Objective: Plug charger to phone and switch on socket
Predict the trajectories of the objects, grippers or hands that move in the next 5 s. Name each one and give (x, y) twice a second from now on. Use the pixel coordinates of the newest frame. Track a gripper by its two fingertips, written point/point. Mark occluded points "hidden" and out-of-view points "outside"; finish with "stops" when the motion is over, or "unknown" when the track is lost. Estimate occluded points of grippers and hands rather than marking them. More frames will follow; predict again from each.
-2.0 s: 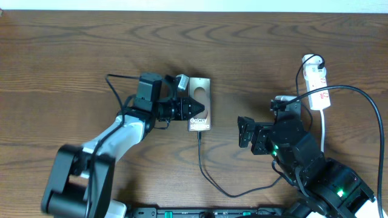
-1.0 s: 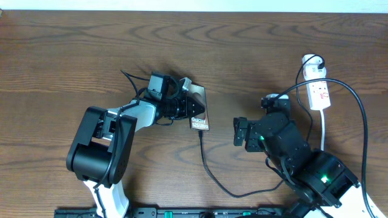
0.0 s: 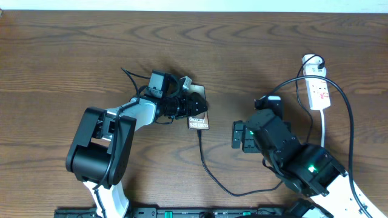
robot's left gripper: (197, 110)/(207, 108) (193, 110)/(206, 108) (188, 108)/(204, 106) (183, 107)/(200, 105) (175, 105)/(194, 104) (160, 110)/(181, 108) (147, 98)/(175, 96) (132, 94)/(164, 92) (106, 109)/(141, 105) (102, 121)/(138, 116) (102, 121)/(138, 116)
robot's right gripper: (234, 125)/(268, 125) (233, 126)/(266, 126) (233, 126)/(266, 125) (232, 126)/(265, 126) (231, 125)/(264, 125) (230, 123)/(263, 123) (233, 118)/(267, 119) (237, 106)/(271, 109) (238, 74)/(274, 81) (236, 74)/(273, 78) (240, 89)/(277, 90)

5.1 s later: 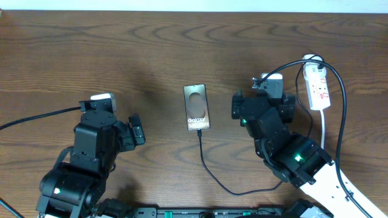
robot's right gripper: (241, 91)/(277, 92) (255, 89)/(288, 94) (295, 105)/(323, 116) (293, 97)/(315, 108) (307, 85)/(329, 105) (328, 103)/(334, 115) (320, 90)/(327, 117) (311, 97)/(321, 123) (328, 102)/(328, 102) (342, 86)/(342, 86) (336, 79)/(336, 79)

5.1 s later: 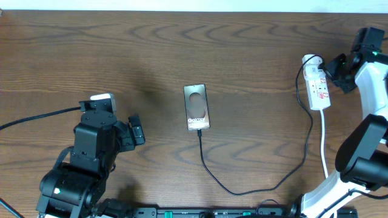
robot's right gripper: (334, 77)/(334, 77) (331, 79)/(331, 79) (329, 80)/(329, 80) (330, 79)/(330, 79) (325, 80)/(325, 80) (324, 81)/(324, 81) (326, 78)/(326, 78) (327, 76)/(327, 76) (324, 80)/(324, 80) stops

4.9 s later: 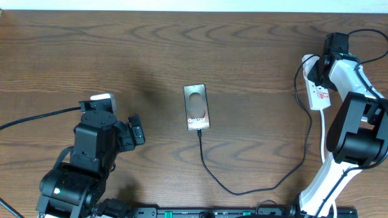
robot's right gripper: (323, 80)/(323, 80) (312, 81)/(312, 81) (315, 82)/(315, 82) (322, 79)/(322, 79) (329, 74)/(329, 74) (329, 74)/(329, 74) (327, 78)/(327, 78) (326, 79)/(326, 79) stops

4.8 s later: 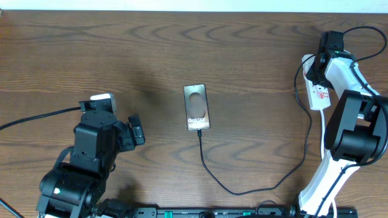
robot's right gripper: (324, 79)/(324, 79) (323, 79)/(323, 79) (322, 79)/(322, 79) (322, 79)/(322, 79) (323, 79)/(323, 79) (316, 69)/(316, 69) (331, 77)/(331, 77) (327, 77)/(327, 77) (326, 71)/(326, 71) (343, 76)/(343, 76) (331, 73)/(331, 73)

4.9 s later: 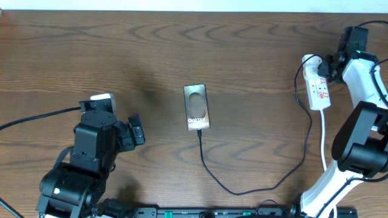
robot's right gripper: (333, 73)/(333, 73) (327, 77)/(327, 77) (325, 78)/(325, 78) (325, 79)/(325, 79) (322, 72)/(322, 72) (323, 74)/(323, 74) (332, 80)/(332, 80) (329, 76)/(329, 76) (325, 80)/(325, 80) (355, 58)/(355, 58) outside

